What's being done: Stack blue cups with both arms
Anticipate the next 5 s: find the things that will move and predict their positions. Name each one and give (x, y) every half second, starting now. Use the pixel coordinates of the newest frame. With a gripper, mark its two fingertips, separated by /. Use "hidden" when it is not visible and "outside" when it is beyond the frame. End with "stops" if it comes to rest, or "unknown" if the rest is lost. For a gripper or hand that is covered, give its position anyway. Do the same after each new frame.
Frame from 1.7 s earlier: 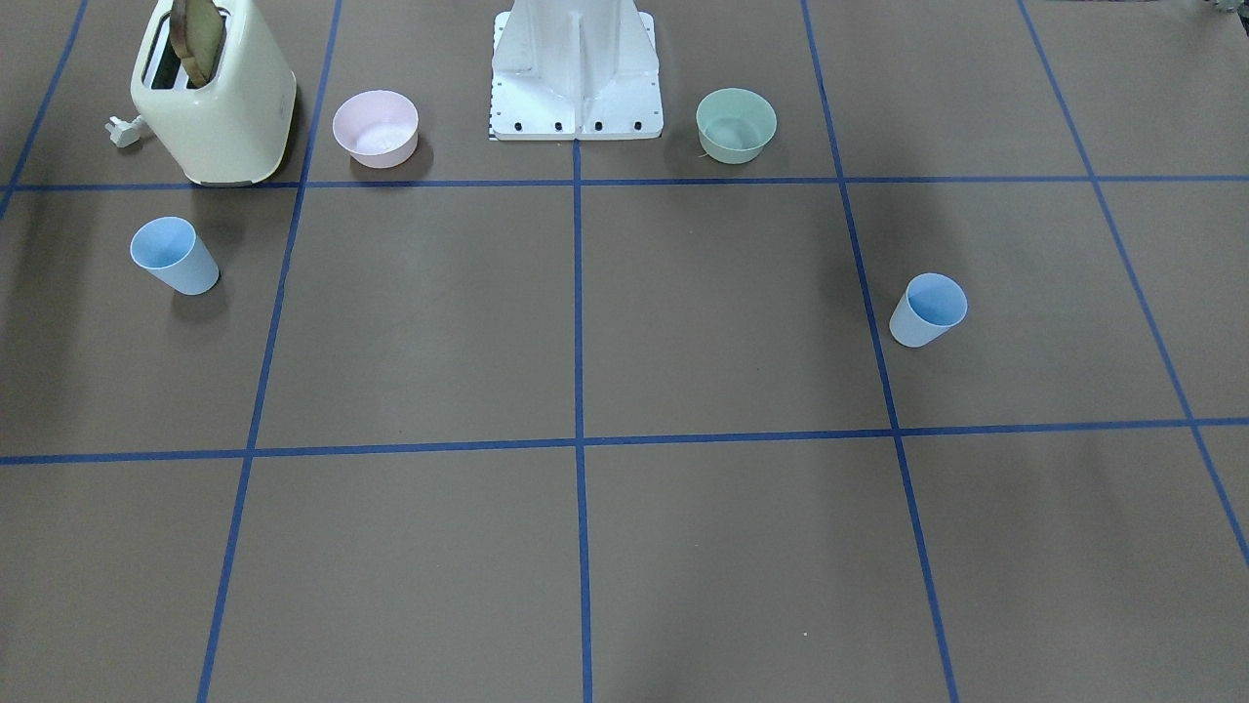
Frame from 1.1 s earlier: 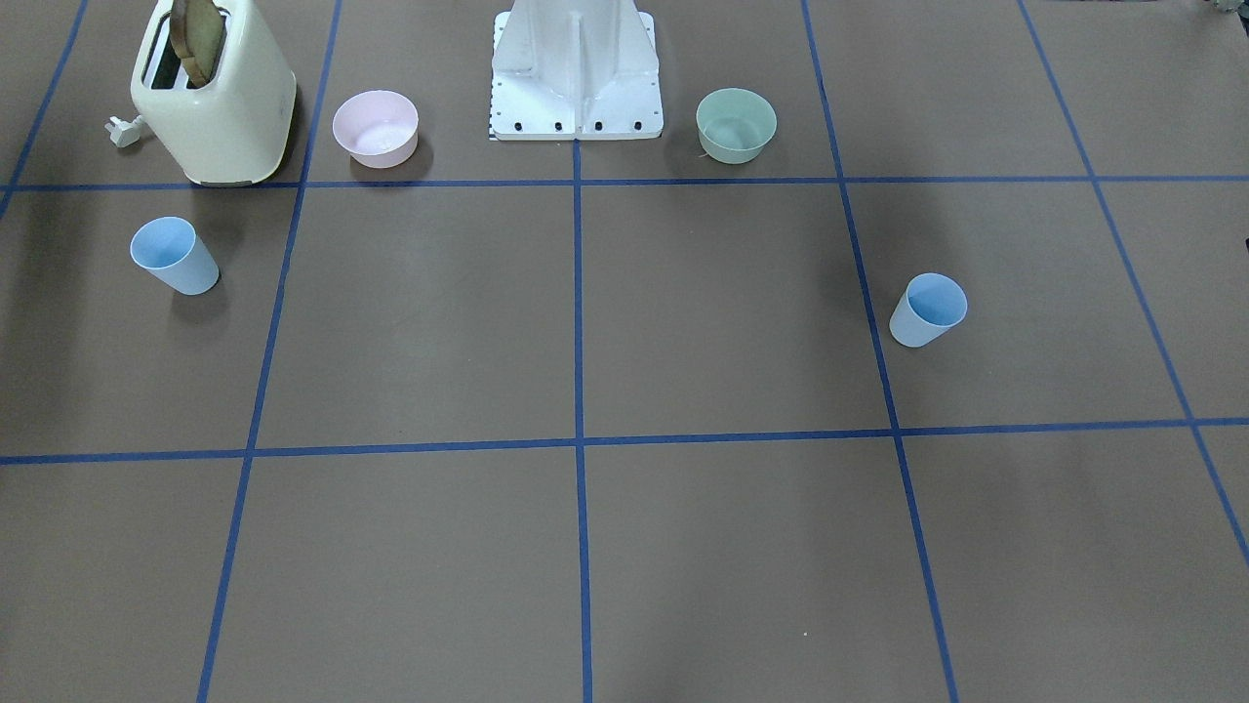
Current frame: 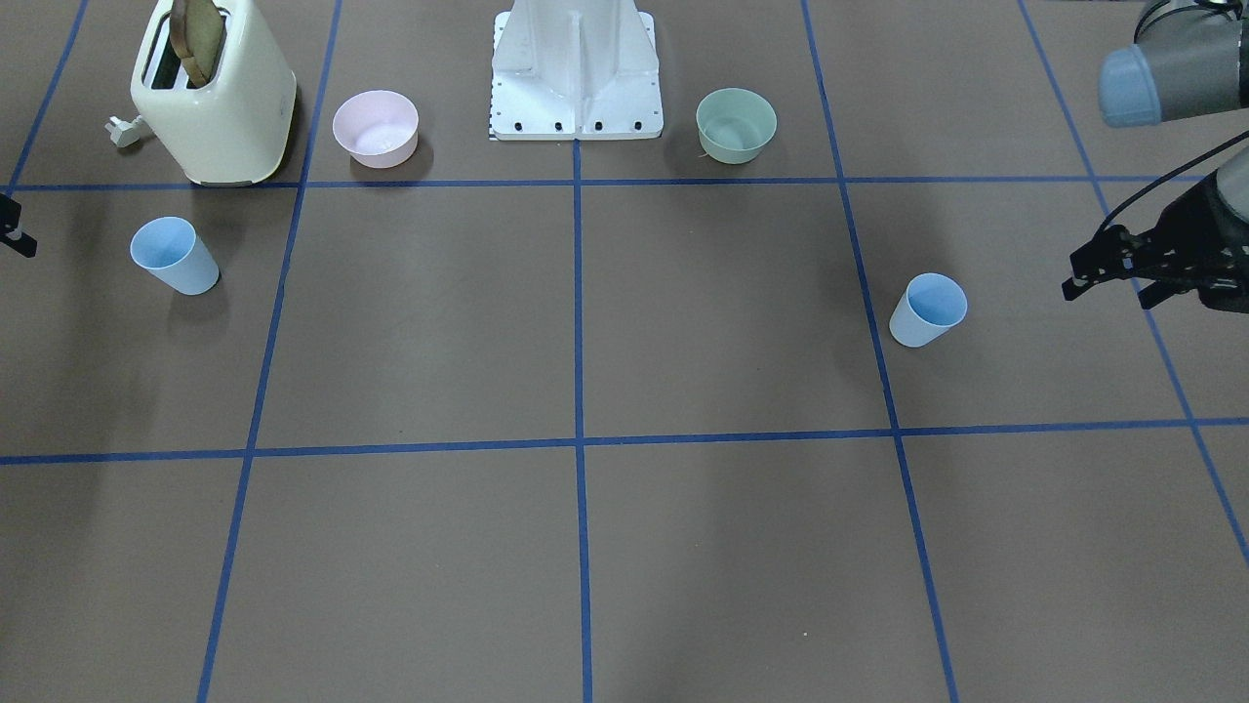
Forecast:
light blue cup: (927, 311) (927, 311) (927, 311) (927, 311) (927, 311) (921, 308) (910, 302) (880, 302) (832, 304) (783, 296) (734, 289)
robot's left gripper: (1142, 302)/(1071, 294) (1059, 303)/(992, 293) (1023, 302)/(959, 293) (1001, 312)/(945, 303) (981, 313)/(944, 307) (965, 309)/(937, 304) (946, 304)/(945, 304) (906, 301)/(905, 301) (856, 301)/(855, 301) (809, 293)/(808, 293) (752, 280)/(750, 280)
robot's right gripper: (28, 253)/outside (70, 222)/outside (111, 228)/(41, 244) (119, 229)/(49, 245) (132, 235)/(64, 252) (143, 239)/(75, 257) (147, 243)/(87, 259) (150, 252)/(95, 267) (159, 252)/(105, 266) (165, 254)/(115, 267) (149, 263)/(137, 267)

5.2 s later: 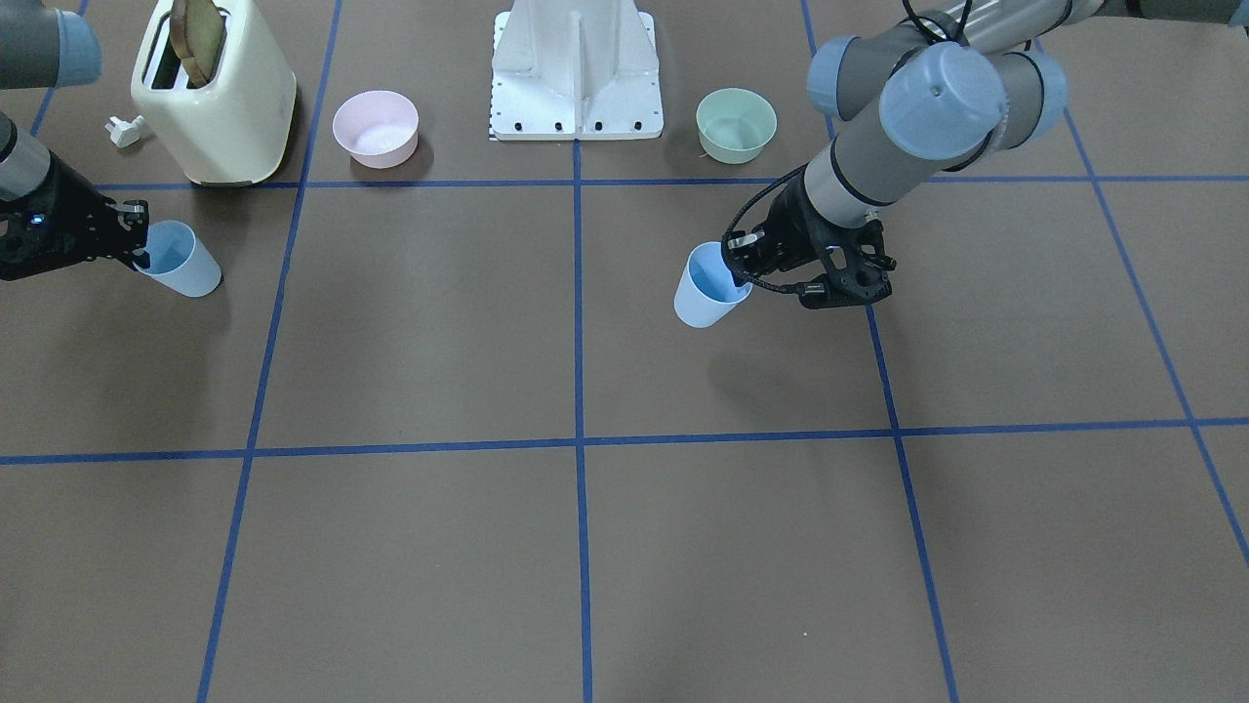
light blue cup: (179, 260) (179, 260) (179, 260) (212, 268) (257, 280) (302, 292) (322, 291) (339, 288) (383, 281) (443, 272) (500, 264)
light blue cup: (710, 285) (691, 283) (671, 282) (646, 293) (619, 309) (592, 325) (585, 325) stops
robot's left gripper: (739, 280)/(737, 280) (725, 279)/(723, 279) (705, 274)/(704, 274) (661, 268)/(659, 268) (625, 292)/(624, 293) (618, 316)/(616, 316) (613, 317)/(612, 317) (607, 314)/(605, 314) (622, 312)/(586, 313) (655, 319)/(613, 318) (740, 343)/(697, 337)
robot's right gripper: (148, 264)/(140, 267) (148, 266)/(146, 266) (145, 261)/(143, 262) (156, 284)/(154, 285) (202, 303)/(200, 304) (265, 297)/(263, 298) (288, 295)/(285, 295) (297, 294)/(294, 294) (336, 285)/(333, 286) (396, 273)/(393, 274) (468, 270)/(465, 271)

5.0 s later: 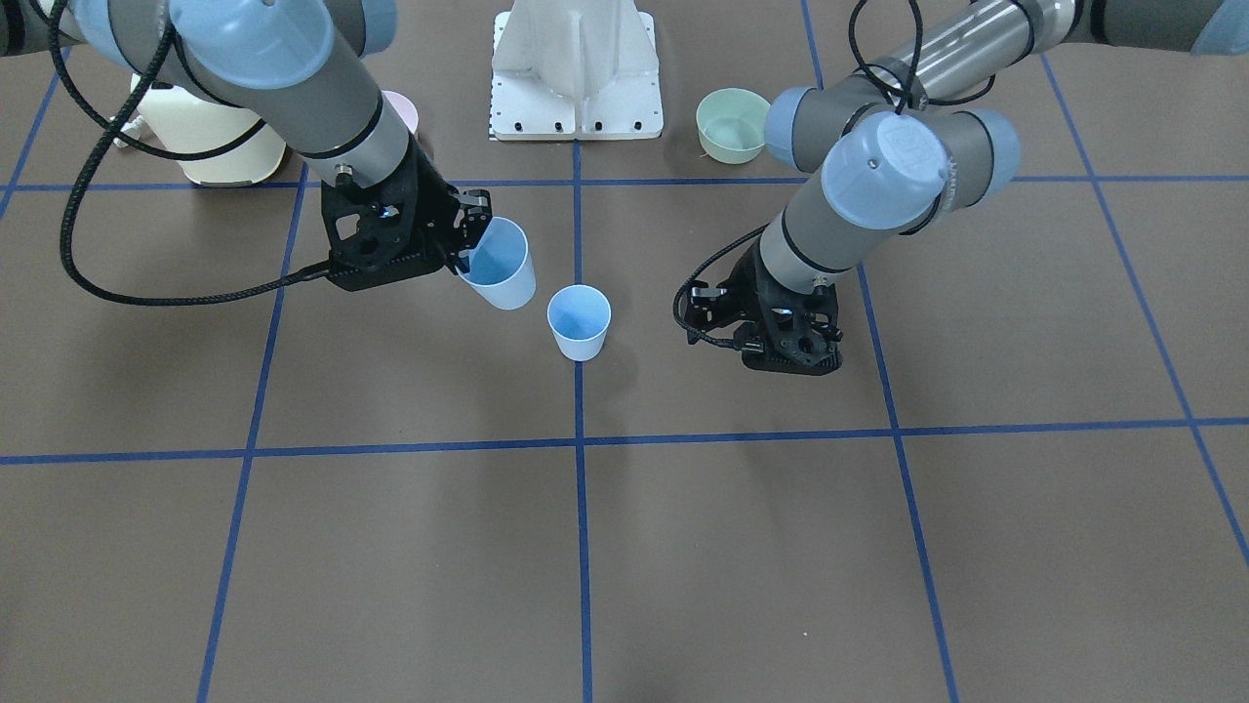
light blue cup: (498, 264) (527, 274) (556, 284) (570, 286) (575, 285) (576, 290) (577, 300) (577, 310) stops
robot's left gripper: (733, 340)/(690, 335) (816, 363)/(773, 355) (833, 368)/(791, 359) (835, 369)/(792, 361) (836, 371)/(794, 363) (836, 372)/(794, 364) (836, 372)/(794, 364) (854, 379)/(810, 370) (957, 395)/(889, 382) (1116, 387)/(1045, 365) outside/(1227, 314)
robot's right gripper: (462, 270)/(460, 271) (511, 279)/(508, 279) (527, 293)/(525, 293) (539, 291)/(537, 291) (543, 291)/(541, 291) (543, 291)/(541, 292) (557, 287)/(527, 295) (526, 300)/(447, 316) (328, 357)/(238, 366) (46, 401)/outside outside

